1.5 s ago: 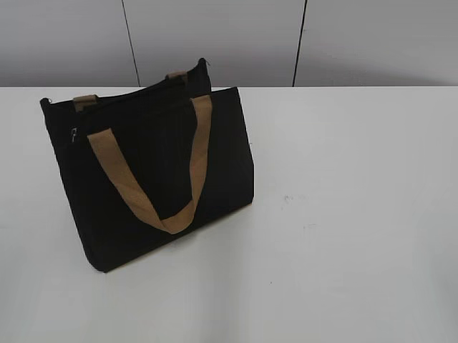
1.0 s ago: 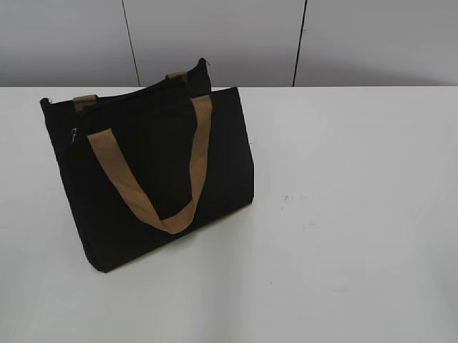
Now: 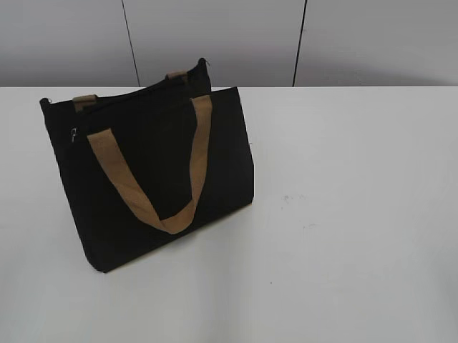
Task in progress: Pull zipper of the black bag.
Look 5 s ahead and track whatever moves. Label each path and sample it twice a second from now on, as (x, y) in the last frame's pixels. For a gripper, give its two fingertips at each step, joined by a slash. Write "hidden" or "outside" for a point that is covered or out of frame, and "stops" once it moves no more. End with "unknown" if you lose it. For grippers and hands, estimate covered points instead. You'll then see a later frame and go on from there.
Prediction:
metal zipper pull with ring: (74, 135) (74, 135) (74, 135) (74, 135) (74, 135) (74, 135) (74, 135) (74, 134) (74, 134) (73, 130) (73, 122)
left gripper: outside outside outside outside outside (41, 212)/(43, 203) (69, 210)/(67, 192) (84, 198)/(79, 175) (85, 187)/(82, 173) (69, 158)/(68, 150) (42, 111)/(41, 102)

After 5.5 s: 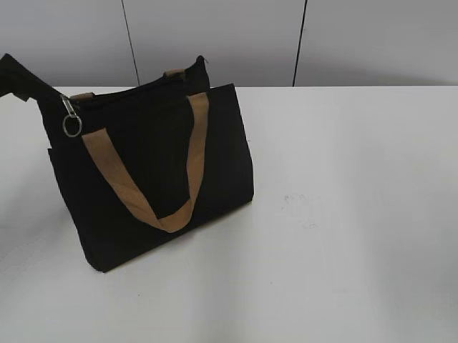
metal zipper pull with ring: (71, 118) (70, 116) (70, 116) (71, 116) (71, 116) (71, 116) (71, 116) (71, 118) (77, 116) (104, 111) (149, 96)
left gripper: (14, 83)/(14, 75) (10, 79)/(11, 71) (9, 78)/(11, 70) (9, 78)/(11, 70) (9, 78)/(11, 70) (9, 78)/(11, 70) (9, 78)/(11, 70) (8, 80)/(10, 72) (4, 103)/(5, 95) (5, 133)/(5, 125) (0, 131)/(0, 123)
right gripper: outside (319, 27)/(311, 14) (211, 43)/(201, 31) (80, 64)/(67, 53) (64, 110)/(54, 97) (72, 131)/(62, 122) (75, 129)/(67, 122) (78, 130)/(70, 124) (88, 124)/(80, 119) (119, 113)/(112, 108) (163, 96)/(156, 91)

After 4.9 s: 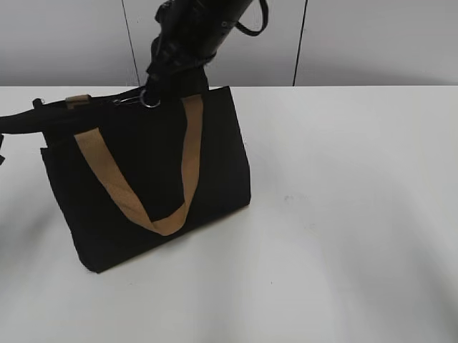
metal zipper pull with ring: (140, 100) (199, 77) (188, 89) stops
left gripper: (0, 131)/(0, 124) (1, 129)/(1, 122) (26, 150)/(28, 141) (29, 162)/(31, 153) (9, 182)/(11, 175) outside outside outside outside outside outside
right gripper: (153, 100)/(147, 96) (214, 73)/(207, 66) (230, 68)/(222, 59) (242, 50)/(232, 40) (281, 19)/(271, 11) outside outside outside outside outside outside

